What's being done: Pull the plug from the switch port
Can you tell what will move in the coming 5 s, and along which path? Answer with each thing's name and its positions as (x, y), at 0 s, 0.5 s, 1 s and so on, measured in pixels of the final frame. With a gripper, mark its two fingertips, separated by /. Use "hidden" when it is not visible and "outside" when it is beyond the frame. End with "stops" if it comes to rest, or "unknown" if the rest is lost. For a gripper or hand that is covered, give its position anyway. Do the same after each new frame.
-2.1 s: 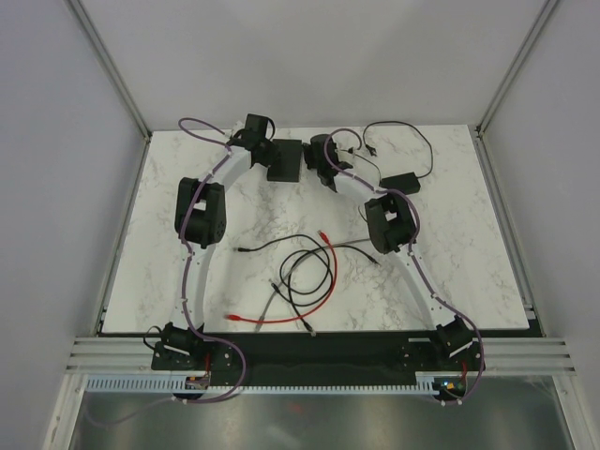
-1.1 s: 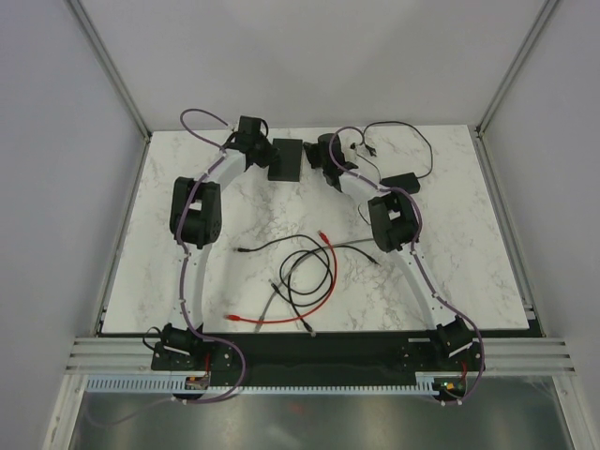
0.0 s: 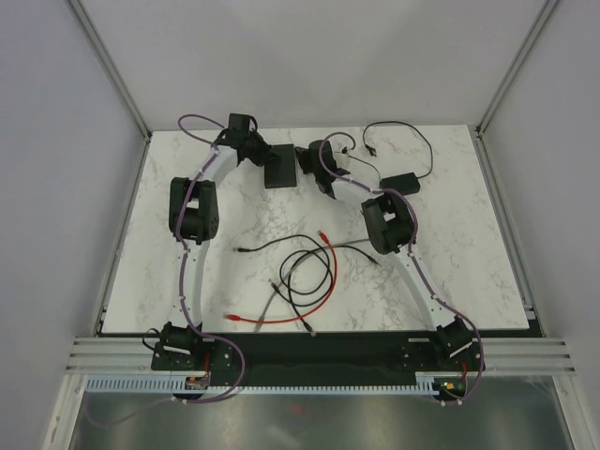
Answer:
black network switch: (280, 166) (280, 167) (281, 167) (296, 157) (297, 159) (286, 170) stops
black barrel plug on thin cord: (298, 150) (300, 152) (302, 153) (316, 144) (313, 144) (297, 149) (298, 150) (300, 153) (304, 153) (321, 149) (332, 147)
robot's left gripper: (278, 157)/(278, 157) (278, 160)/(278, 160) (278, 160)/(278, 160) (269, 165)/(269, 165) (271, 149)/(271, 149) (292, 152)/(292, 152) (283, 160)/(283, 160) (280, 161)/(280, 161) (276, 161)/(276, 161) (276, 161)/(276, 161) (272, 167)/(272, 167)
robot's right gripper: (297, 151)/(297, 151) (301, 152)/(301, 152) (304, 152)/(304, 152) (325, 141)/(325, 141) (304, 143)/(304, 143) (293, 151)/(293, 151) (296, 152)/(296, 152) (300, 153)/(300, 153) (304, 149)/(304, 149) (322, 146)/(322, 146) (330, 143)/(330, 143)

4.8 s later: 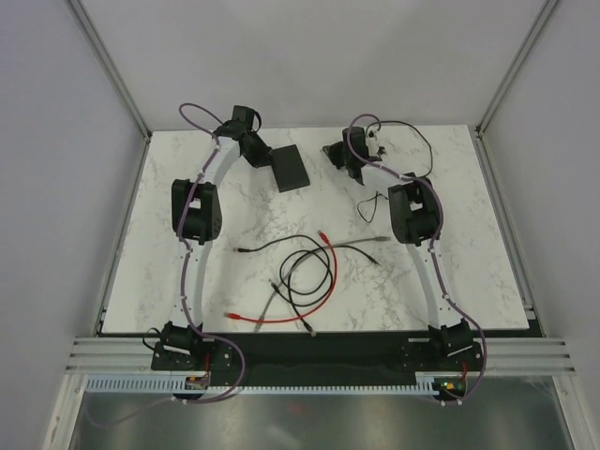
black network switch: (290, 168) (289, 168) (289, 168) (289, 168) (289, 168) (289, 168) (289, 168) (276, 163) stops
black barrel plug on thin cord: (326, 150) (344, 140) (407, 165) (412, 186) (435, 195) (444, 200) (449, 204) (452, 206) stops
robot's left gripper: (273, 163)/(273, 163) (284, 173)/(284, 173) (284, 201)/(284, 201) (275, 207)/(275, 207) (276, 208)/(276, 208) (259, 210)/(260, 209) (250, 216)/(251, 216) (242, 215)/(244, 214) (233, 218)/(235, 217) (260, 199)/(260, 199) (267, 201)/(267, 201)
robot's right gripper: (326, 149)/(326, 149) (342, 135)/(342, 135) (407, 166)/(407, 166) (407, 187)/(408, 188) (388, 187)/(407, 192) (327, 172)/(327, 172) (314, 181)/(314, 181) (285, 189)/(285, 189) (280, 173)/(285, 175) (299, 137)/(303, 140) (301, 144)/(303, 145)

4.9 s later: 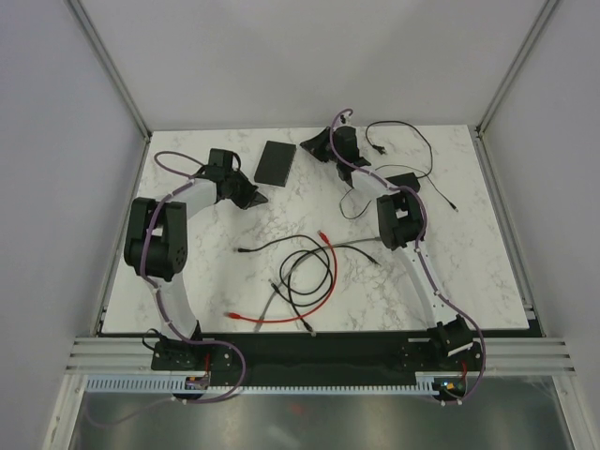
black network switch: (276, 163) (276, 163) (276, 163) (266, 161) (260, 160) stops
robot's left gripper: (266, 199)/(266, 199) (267, 204)/(267, 204) (263, 190)/(263, 190) (265, 184)/(265, 184) (256, 171)/(256, 171) (237, 140)/(239, 138) (244, 149)/(247, 145) (269, 149)/(272, 146) (280, 157)/(283, 154) (243, 134)/(250, 129) (245, 152)/(253, 147)
robot's right gripper: (301, 145)/(303, 146) (301, 141)/(301, 142) (298, 143)/(299, 144) (281, 160)/(281, 160) (276, 165)/(277, 165) (271, 147)/(278, 152) (273, 159)/(279, 164) (270, 172)/(274, 175) (264, 187)/(269, 189) (268, 158)/(274, 161) (270, 171)/(277, 174)

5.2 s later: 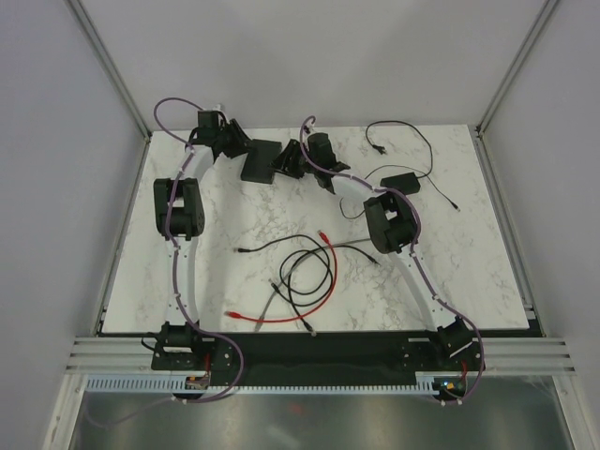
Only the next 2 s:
black network switch: (262, 161) (268, 167) (278, 185) stops
robot's left gripper: (250, 150)/(256, 145) (266, 151)/(271, 148) (295, 164)/(301, 161) (268, 150)/(277, 143) (284, 201)/(300, 195)
robot's right gripper: (269, 167)/(276, 171) (271, 179)/(277, 183) (274, 192)/(282, 196) (300, 192)/(313, 196) (339, 214)/(368, 217)

